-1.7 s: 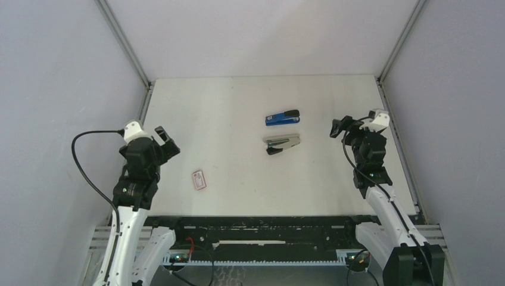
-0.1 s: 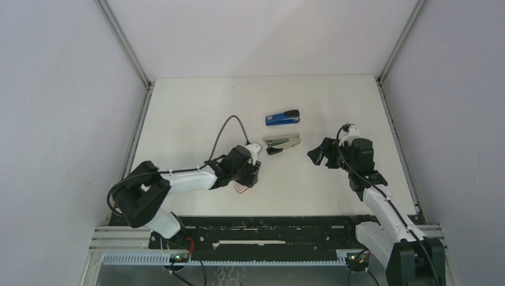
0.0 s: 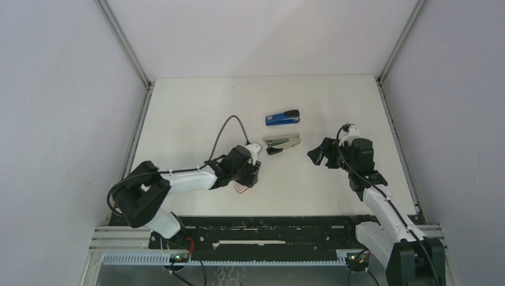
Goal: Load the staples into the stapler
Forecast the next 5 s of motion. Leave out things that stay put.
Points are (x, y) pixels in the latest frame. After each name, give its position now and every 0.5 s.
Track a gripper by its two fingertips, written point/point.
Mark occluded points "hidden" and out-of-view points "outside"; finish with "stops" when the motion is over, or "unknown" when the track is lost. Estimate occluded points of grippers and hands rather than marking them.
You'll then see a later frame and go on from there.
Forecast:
red and white staple box sleeve: (243, 186) (247, 186) (252, 186) (252, 186) (254, 187) (259, 188) (263, 191) (267, 195) (268, 193) stops
robot's left gripper: (249, 176)/(257, 181) (252, 166)/(265, 175) (236, 175)/(247, 178) (241, 180)/(251, 181) (245, 184)/(254, 185) (241, 183)/(255, 187) (252, 176)/(263, 191) (263, 184)/(270, 201) (268, 188)/(272, 200) (268, 189)/(271, 196) (268, 188)/(271, 196)
robot's right gripper: (308, 153)/(324, 154) (284, 175)/(290, 175) (269, 183)/(273, 184) (262, 185)/(265, 185) (260, 186)/(262, 187) (268, 183)/(268, 183) (273, 188)/(274, 188) (273, 190)/(273, 190) (274, 189)/(275, 189) (279, 184)/(279, 184) (279, 181)/(281, 181)

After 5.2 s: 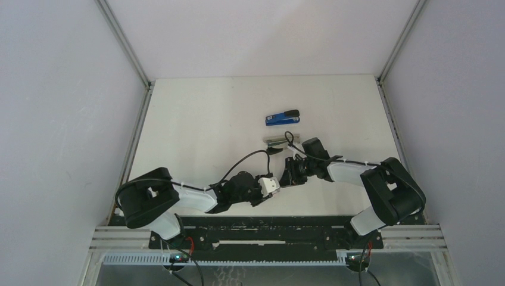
inner tray of staples: hidden hidden hidden hidden (273, 187) (280, 183) (283, 182) stops
robot's left gripper: (269, 188)/(271, 195) (269, 188)/(271, 194) (269, 188)/(271, 194) (267, 188)/(270, 195) (268, 187)/(271, 195) (267, 186)/(270, 193) (264, 183)/(269, 193) (254, 166)/(267, 183) (262, 128)/(275, 137) (268, 129)/(277, 135) (270, 134)/(276, 138)
robot's right gripper: (278, 185)/(281, 185) (278, 188)/(281, 188) (274, 188)/(277, 189) (275, 190)/(275, 190) (281, 187)/(281, 187) (288, 183)/(288, 183) (293, 181)/(293, 181) (296, 175)/(307, 177) (301, 163)/(313, 164) stops

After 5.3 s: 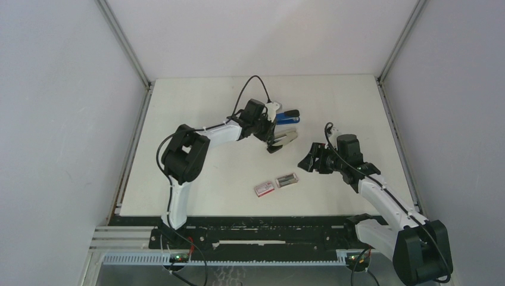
red and white staple box sleeve: (264, 188) (264, 188) (264, 188) (264, 188) (264, 188) (264, 188) (264, 188) (264, 188) (251, 184) stops
inner tray of staples: (286, 180) (286, 180) (286, 180) (286, 180) (286, 180) (286, 180) (285, 181) (282, 183) (267, 183) stops
beige and black stapler: (281, 140) (278, 144) (274, 149) (273, 152) (271, 153) (274, 148) (277, 155) (277, 178) (266, 174) (264, 170) (262, 167)
robot's left gripper: (270, 136)/(274, 138) (271, 139)/(274, 140) (269, 151)/(269, 151) (267, 158)/(267, 158) (266, 159)/(266, 159) (266, 155)/(266, 155) (262, 158)/(262, 158) (261, 175)/(261, 175) (259, 174)/(259, 174) (257, 168)/(257, 168) (254, 169)/(254, 169)
robot's right gripper: (299, 164)/(311, 165) (299, 165)/(310, 166) (293, 162)/(304, 166) (275, 157)/(286, 162) (271, 161)/(277, 164) (281, 155)/(284, 156) (295, 149)/(299, 150) (305, 126)/(305, 126) (304, 131)/(308, 132) (285, 146)/(294, 145) (266, 180)/(276, 166)

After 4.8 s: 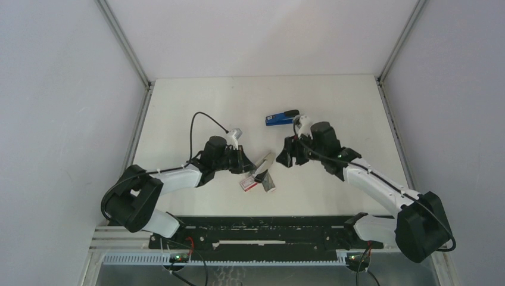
beige and black stapler: (263, 167) (262, 167) (261, 167) (263, 166) (272, 166) (281, 166) (282, 167) (283, 168) (285, 170) (287, 169) (294, 147)
robot's left gripper: (255, 167)/(255, 167) (254, 169)/(254, 169) (253, 169)/(253, 169) (253, 166)/(253, 166) (254, 150)/(254, 150) (244, 140)/(250, 141) (260, 150)/(269, 154) (265, 153)/(274, 157) (271, 155)/(278, 158) (263, 155)/(271, 157) (259, 148)/(266, 149)
robot's right gripper: (277, 159)/(288, 154) (258, 182)/(267, 165) (253, 184)/(258, 167) (253, 176)/(255, 170) (268, 171)/(271, 165) (278, 166)/(282, 160) (281, 165)/(285, 159) (282, 167)/(285, 162) (282, 167)/(285, 162) (286, 159)/(290, 154) (294, 137)/(299, 133)

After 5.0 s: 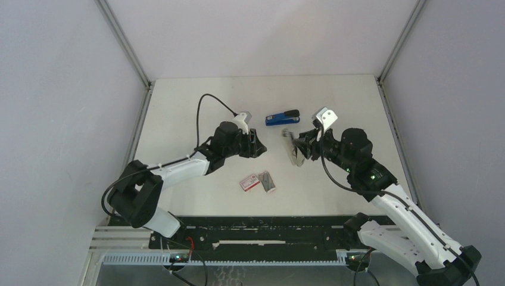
beige and black stapler: (294, 148) (292, 143) (287, 155) (287, 160) (288, 160) (286, 160) (272, 154) (264, 151) (261, 148) (263, 142) (263, 141)
robot's left gripper: (259, 148)/(266, 149) (256, 143)/(263, 145) (266, 136)/(275, 140) (272, 140)/(280, 143) (275, 147)/(281, 149) (282, 151)/(282, 151) (253, 140)/(253, 140) (239, 139)/(239, 139) (236, 135)/(236, 135) (234, 129)/(234, 129) (235, 128)/(235, 128)
robot's right gripper: (294, 139)/(299, 135) (293, 133)/(298, 128) (283, 148)/(287, 143) (281, 153)/(285, 147) (281, 154)/(284, 149) (282, 155)/(285, 150) (283, 152)/(286, 147) (285, 154)/(289, 150) (285, 152)/(289, 148) (292, 154)/(300, 150) (291, 153)/(305, 146)

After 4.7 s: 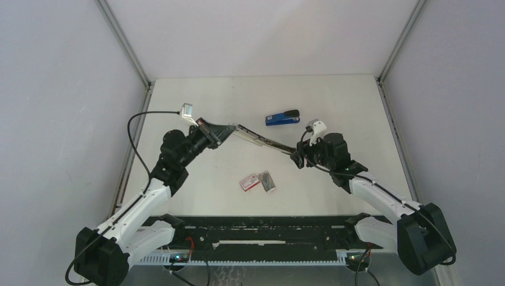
beige and black stapler: (264, 141) (262, 142) (260, 144) (262, 149) (264, 153) (277, 158) (303, 166) (306, 172) stops
robot's left gripper: (234, 127)/(234, 127) (235, 128)/(235, 128) (232, 130)/(232, 130) (235, 134)/(235, 134) (237, 136)/(237, 136) (220, 132)/(230, 130) (205, 136)/(220, 134) (205, 145)/(220, 143) (204, 147)/(221, 148) (223, 142)/(238, 147) (280, 105)/(292, 112)
robot's right gripper: (292, 155)/(304, 149) (293, 154)/(303, 149) (290, 153)/(303, 143) (262, 157)/(270, 140) (254, 156)/(255, 150) (268, 156)/(272, 150) (296, 162)/(302, 159) (300, 168)/(307, 166) (298, 169)/(307, 167) (300, 148)/(316, 146) (307, 146)/(322, 145)

